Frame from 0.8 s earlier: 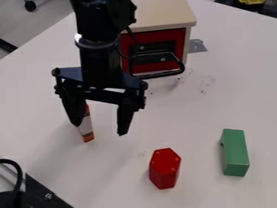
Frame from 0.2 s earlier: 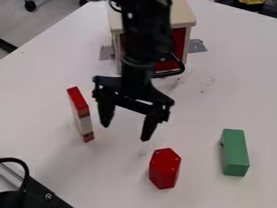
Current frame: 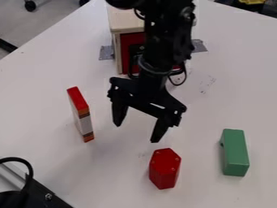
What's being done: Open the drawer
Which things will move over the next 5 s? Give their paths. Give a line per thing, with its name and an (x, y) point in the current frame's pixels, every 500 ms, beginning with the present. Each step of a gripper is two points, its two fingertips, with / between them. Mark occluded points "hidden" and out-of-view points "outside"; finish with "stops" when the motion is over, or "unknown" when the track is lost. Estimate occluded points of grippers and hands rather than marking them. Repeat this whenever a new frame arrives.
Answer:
red drawer with black handle: (151, 38) (151, 38) (151, 38) (151, 38) (151, 38) (151, 38) (151, 38) (151, 40) (153, 48) (155, 60) (156, 71)
black robot gripper: (118, 126)/(154, 142) (139, 104)/(172, 123) (149, 87)/(178, 106) (146, 84)/(171, 104) (146, 83)/(172, 102) (151, 73)/(175, 93) (149, 72)/(171, 93) (143, 85)/(160, 104) (144, 98)/(151, 109) (144, 112)/(151, 124) (144, 127)/(150, 139)

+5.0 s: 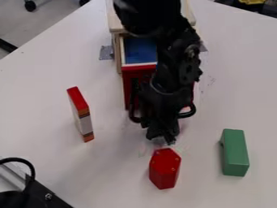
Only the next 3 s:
red drawer with black handle: (156, 71) (159, 76) (162, 79) stops
black robot gripper: (144, 127)/(150, 139) (147, 133)/(154, 145) (151, 137)/(158, 149) (147, 135)/(159, 152) (144, 119)/(161, 143) (135, 77)/(161, 102) (121, 63)/(147, 83)

